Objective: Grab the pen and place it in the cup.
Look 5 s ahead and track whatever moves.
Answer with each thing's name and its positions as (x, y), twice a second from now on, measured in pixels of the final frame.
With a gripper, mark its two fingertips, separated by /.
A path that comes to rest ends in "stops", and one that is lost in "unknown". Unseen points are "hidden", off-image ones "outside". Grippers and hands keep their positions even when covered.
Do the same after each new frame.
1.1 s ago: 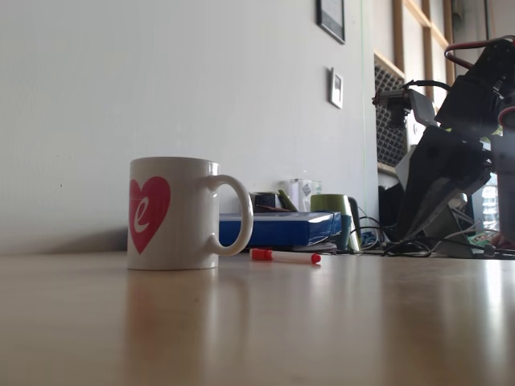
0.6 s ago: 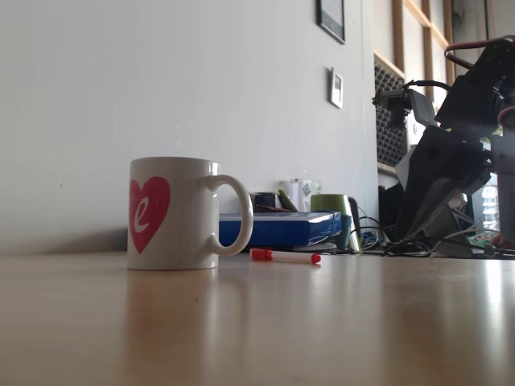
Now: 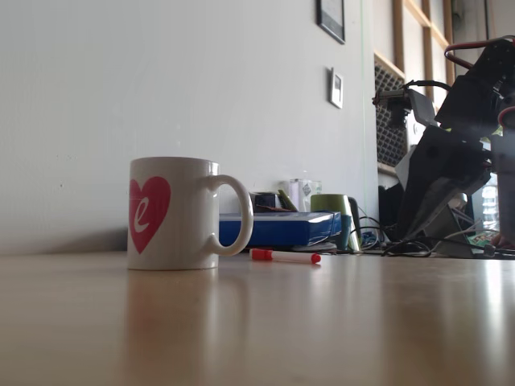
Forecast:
gripper: (378, 223)/(378, 223) (378, 223)/(378, 223) (378, 225)/(378, 225) (371, 222)/(371, 222) (345, 170)/(345, 170) (312, 186)/(328, 202) (282, 210)/(294, 224) (270, 226)/(285, 236) (276, 242)/(293, 252) (280, 259)/(300, 269) (277, 262)/(297, 273)

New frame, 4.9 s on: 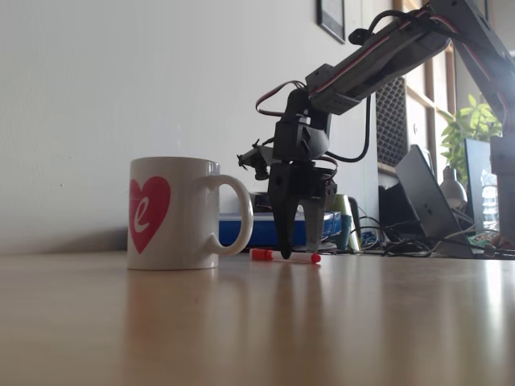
white pen with red cap: (285, 257) (285, 257) (280, 244) (258, 182) (235, 119) (207, 73) (154, 91) (173, 121) (174, 97) (173, 101) (166, 143)
gripper: (277, 262)/(298, 273) (272, 265)/(292, 275) (271, 264)/(284, 271) (272, 257)/(275, 258) (242, 71)/(245, 75) (214, 69)/(215, 75) (169, 101)/(170, 107) (185, 123)/(186, 128) (188, 103)/(188, 109) (183, 108)/(183, 114) (181, 113)/(180, 118)

